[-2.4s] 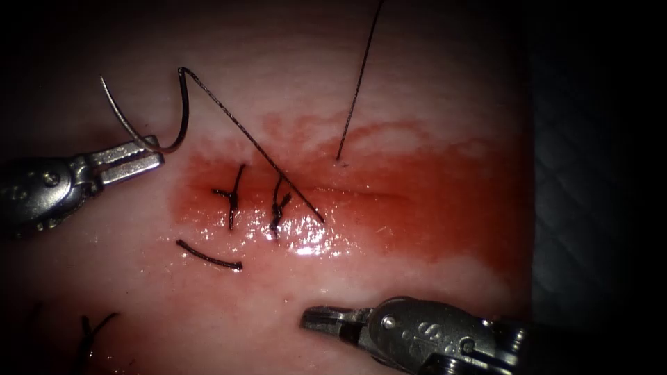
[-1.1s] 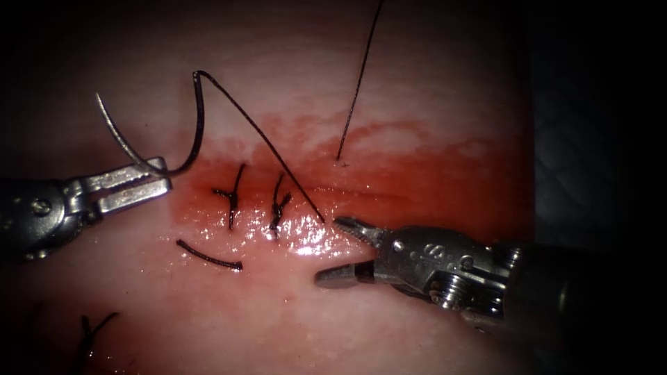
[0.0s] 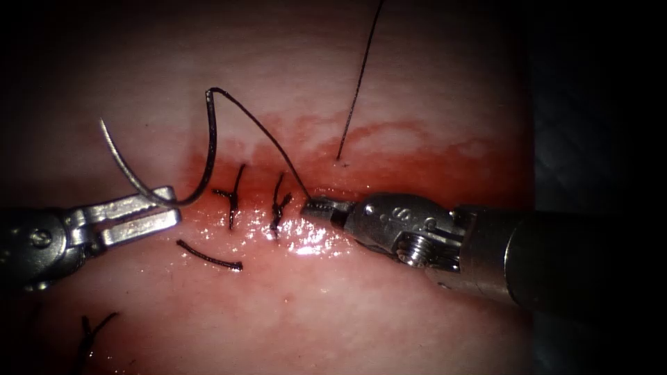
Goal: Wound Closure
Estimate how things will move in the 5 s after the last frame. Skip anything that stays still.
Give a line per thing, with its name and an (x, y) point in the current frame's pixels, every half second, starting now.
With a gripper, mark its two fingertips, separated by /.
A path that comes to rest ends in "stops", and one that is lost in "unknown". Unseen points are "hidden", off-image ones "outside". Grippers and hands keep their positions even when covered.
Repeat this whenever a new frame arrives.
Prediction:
curved suture needle: (183, 193) (183, 185) (201, 207) (205, 216) (156, 179) (107, 141) (68, 111) (69, 110) (70, 109) (95, 99) (105, 90)
black suture thread: (286, 158) (285, 154) (290, 178) (290, 200) (266, 213) (241, 225) (224, 232) (232, 216) (241, 199) (248, 206) (245, 214)
left gripper: (172, 191)/(178, 217) (173, 179)/(180, 204) (171, 203)/(177, 228) (159, 217)/(164, 240) (104, 188)/(109, 208) (48, 160)/(54, 175) (4, 136)/(9, 149) (4, 135)/(9, 148) (4, 134)/(9, 147) (41, 114)/(48, 130) (69, 100)/(77, 117)
right gripper: (307, 201)/(302, 211) (316, 222)/(312, 232) (273, 298)/(269, 309) (247, 350)/(243, 364) (290, 306)/(282, 335) (333, 262)/(320, 306) (362, 225)/(348, 278) (340, 222)/(330, 256) (317, 219)/(313, 235) (295, 288)/(293, 300) (294, 335)/(293, 356)

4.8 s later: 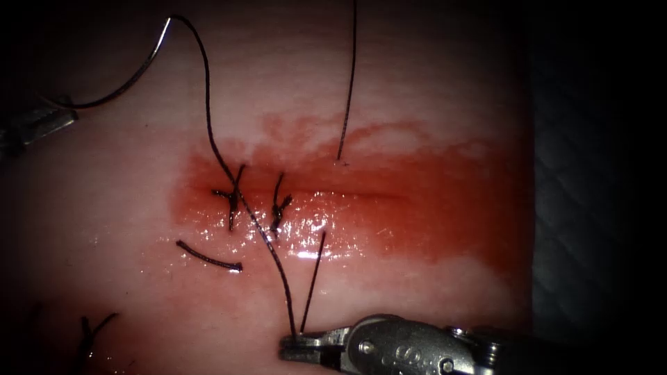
curved suture needle: (115, 92) (91, 87) (67, 83) (51, 80) (65, 87) (79, 94) (81, 95) (85, 96) (89, 97) stops
black suture thread: (252, 214) (235, 215) (218, 216) (206, 216) (212, 213) (218, 210) (220, 212) (202, 213) (192, 209) (195, 201) (198, 193)
left gripper: (69, 100)/(77, 117) outside outside outside outside (30, 108)/(38, 125) (34, 112)/(41, 128) (39, 110)/(47, 127) (43, 109)/(51, 127) (46, 111)/(54, 129) (48, 112)/(56, 130)
right gripper: (282, 341)/(280, 353) (311, 327)/(312, 360) (340, 314)/(344, 367) (360, 295)/(364, 362) (341, 253)/(342, 315) (322, 210)/(319, 268) (310, 219)/(309, 250) (300, 293)/(300, 305) (294, 340)/(297, 353) (291, 350)/(299, 364) (289, 360)/(302, 374)

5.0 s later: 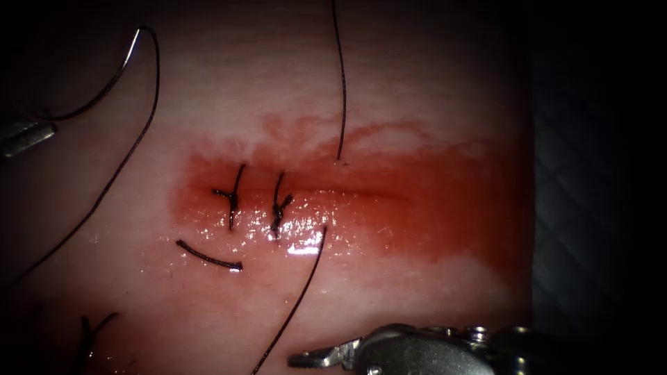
curved suture needle: (92, 100) (92, 100) (94, 102) (98, 107) (98, 107) (99, 108) (100, 108) (99, 109) (98, 109) (102, 111) (107, 113)
black suture thread: (198, 193) (198, 193) (198, 193) (193, 201) (188, 209) (195, 202) (208, 187) stops
left gripper: (48, 112)/(56, 130) (48, 112)/(56, 130) (50, 116)/(58, 132) (54, 118)/(63, 136) (54, 119)/(64, 136) (55, 119)/(64, 137) (57, 120)/(66, 139) (56, 120)/(65, 139) (54, 120)/(64, 139) (58, 121)/(67, 140) (63, 124)/(72, 143)
right gripper: (289, 360)/(302, 374) (378, 240)/(392, 305) (338, 214)/(343, 272) (317, 214)/(319, 247) (307, 240)/(309, 251) (298, 299)/(299, 307) (285, 374)/(286, 374) outside (350, 326)/(384, 374) (345, 271)/(366, 326) (321, 219)/(329, 277)

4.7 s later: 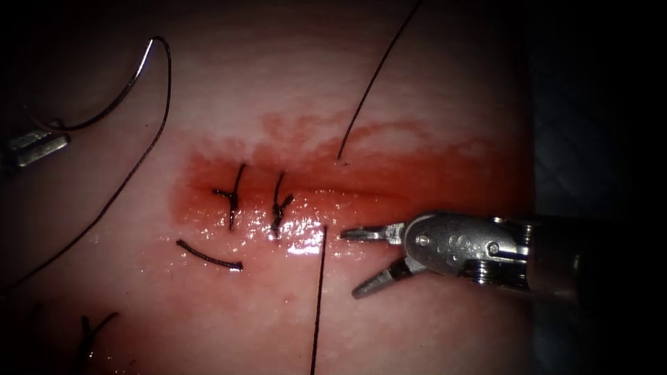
right gripper: (341, 234)/(354, 294) (308, 209)/(312, 265) (300, 237)/(302, 261) (297, 276)/(301, 284) (294, 317)/(301, 322) (290, 358)/(302, 360) (295, 341)/(307, 354) (305, 285)/(315, 318) (315, 229)/(323, 283) (303, 230)/(304, 250) (292, 270)/(293, 280)

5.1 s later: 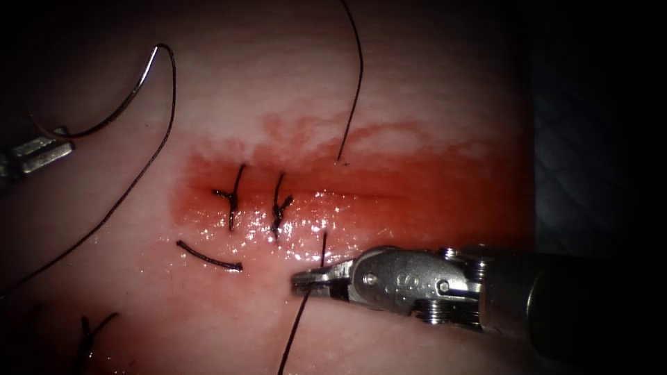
curved suture needle: (108, 119) (112, 118) (112, 119) (112, 119) (114, 119) (118, 120) (122, 121) (136, 128) (133, 129) stops
black suture thread: (203, 187) (198, 181) (201, 190) (214, 193) (217, 193) (217, 193) (218, 194) (218, 195) (214, 197) (212, 200) (207, 206)
left gripper: (65, 130)/(72, 149) (68, 129)/(76, 148) (68, 130)/(76, 149) (68, 130)/(76, 149) (71, 130)/(79, 149) (75, 131)/(83, 150) (79, 131)/(88, 150) (95, 139)/(104, 157) (92, 139)/(100, 158) stops
right gripper: (291, 279)/(292, 290) (281, 352)/(283, 364) (290, 371)/(292, 373) (352, 329)/(377, 374) (362, 286)/(387, 344) (356, 247)/(374, 306) (350, 207)/(361, 268) (322, 215)/(329, 255) (307, 236)/(308, 248) (305, 278)/(307, 291) (301, 329)/(304, 342)

